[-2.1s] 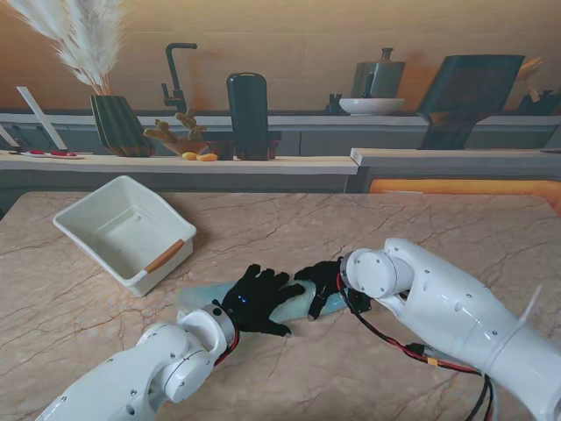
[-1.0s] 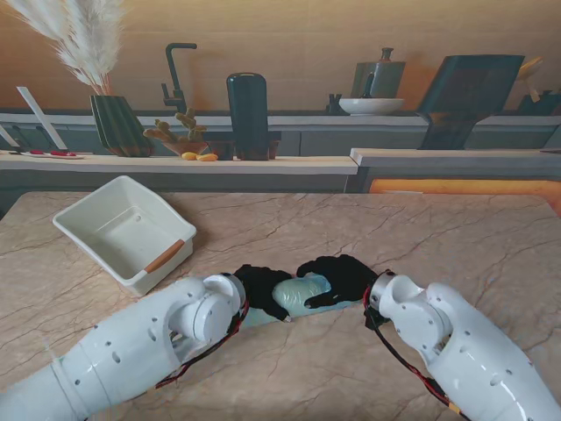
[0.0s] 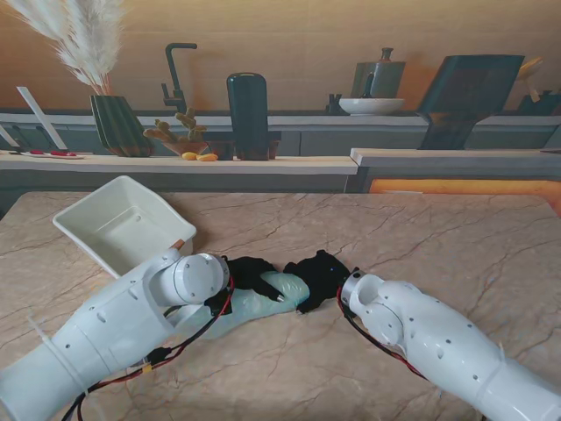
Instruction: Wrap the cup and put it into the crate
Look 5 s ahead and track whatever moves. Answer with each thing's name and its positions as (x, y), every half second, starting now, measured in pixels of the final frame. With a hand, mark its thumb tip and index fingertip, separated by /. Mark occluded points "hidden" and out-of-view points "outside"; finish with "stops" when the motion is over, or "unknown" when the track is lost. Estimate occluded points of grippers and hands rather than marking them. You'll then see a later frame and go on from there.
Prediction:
pale cup: (273, 294) (272, 296) (278, 305) (285, 308) (292, 305) (289, 304) (286, 303) (270, 288) (232, 253) (194, 217) (175, 209)
blue bubble wrap: (247, 303) (252, 302) (254, 306) (260, 306) (265, 300) (262, 299) (259, 299) (242, 285) (202, 251) (162, 217) (142, 211)
left robot hand: (280, 298)/(277, 270) (273, 304)/(273, 272) (268, 329)/(280, 282) (274, 332)/(287, 284) (275, 327)/(290, 282) (274, 327)/(286, 279) (272, 326)/(283, 277) (257, 312)/(265, 262) (221, 278)/(226, 226) (185, 243)/(188, 191) (168, 235)/(167, 184)
right robot hand: (299, 311)/(285, 270) (299, 316)/(286, 274) (305, 320)/(285, 281) (303, 319)/(289, 284) (309, 304)/(304, 281) (304, 304)/(299, 276) (298, 304)/(294, 272) (298, 304)/(294, 269) (304, 302)/(302, 267) (310, 300)/(310, 265) (309, 299)/(309, 266)

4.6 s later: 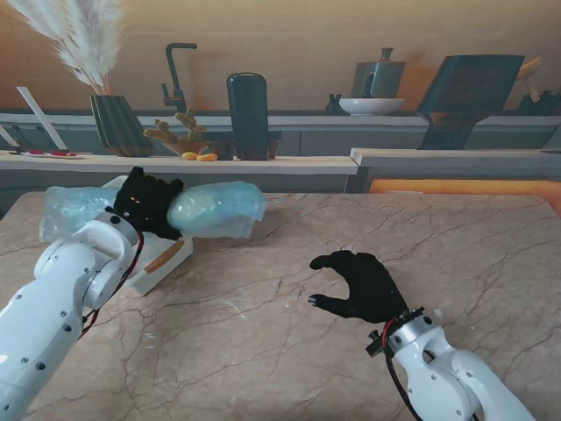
pale cup: (188, 211) (172, 208) (156, 205) (144, 204) (149, 214) (152, 224) (147, 232) (142, 240) (138, 247) (136, 251) (135, 251)
blue bubble wrap: (155, 211) (139, 210) (122, 209) (110, 211) (117, 219) (120, 228) (119, 231) (118, 234) (118, 237) stops
left robot hand: (180, 238)/(181, 185) (165, 235)/(164, 183) (151, 232)/(146, 182) (141, 232)/(133, 183) (144, 240)/(137, 193) (144, 250)/(143, 204) (143, 254)/(141, 212) (142, 258)/(139, 219) (141, 261)/(138, 225) (140, 259)/(140, 224) (139, 257)/(138, 220)

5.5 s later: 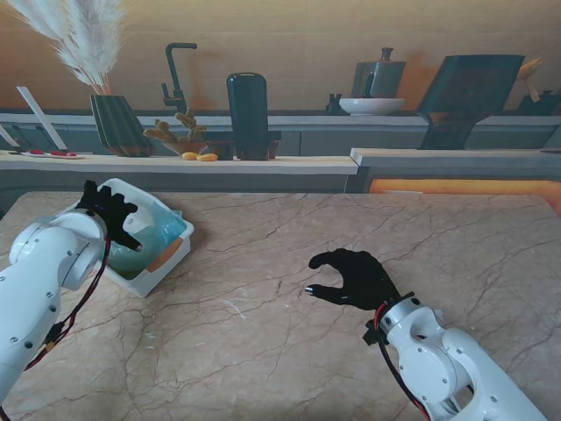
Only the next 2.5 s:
left robot hand: (139, 247)/(136, 208) (177, 220)/(166, 179) (219, 248)/(211, 205) (231, 286)/(230, 241) (223, 300)/(225, 246) (220, 298)/(224, 244)
right robot hand: (309, 289)/(310, 265) (310, 290)/(311, 262) (307, 296)/(301, 257) (312, 298)/(298, 254) (315, 296)/(299, 250) (316, 296)/(301, 248)

